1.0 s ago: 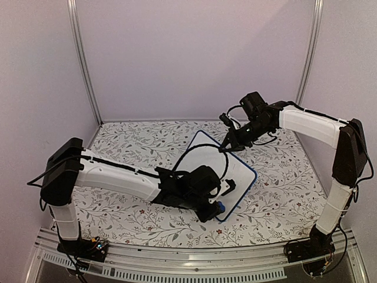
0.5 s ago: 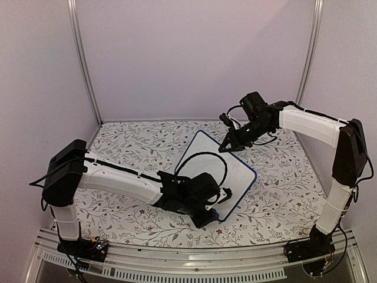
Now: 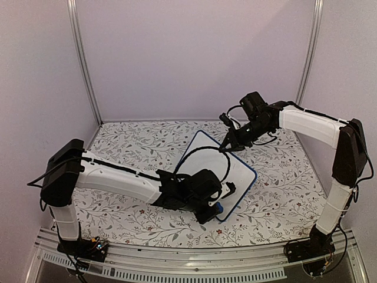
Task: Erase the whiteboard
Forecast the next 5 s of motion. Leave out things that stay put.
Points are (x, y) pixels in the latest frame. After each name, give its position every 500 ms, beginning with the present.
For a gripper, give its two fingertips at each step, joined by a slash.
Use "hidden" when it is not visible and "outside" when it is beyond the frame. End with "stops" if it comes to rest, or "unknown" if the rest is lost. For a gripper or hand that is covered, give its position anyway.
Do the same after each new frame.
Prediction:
blue eraser: (216, 208) (216, 206) (211, 199) (181, 167) (164, 157) (151, 157) (140, 165) (143, 171) (144, 175) stops
robot's left gripper: (214, 207)/(217, 212) (213, 203)/(216, 208) (207, 196)/(211, 201) (180, 156)/(185, 159) (160, 155)/(165, 157) (149, 156)/(154, 157) (139, 165)/(143, 164) (134, 172)/(149, 170) (137, 174)/(155, 171) (139, 172)/(154, 164) (135, 174)/(149, 165)
robot's right gripper: (220, 151)/(221, 151) (220, 151)/(221, 151) (220, 151)/(221, 151) (220, 151)/(221, 151) (219, 155)/(223, 156) (216, 159)/(228, 159) (221, 148)/(238, 147) (227, 147)/(244, 147) (228, 147)/(245, 146) stops

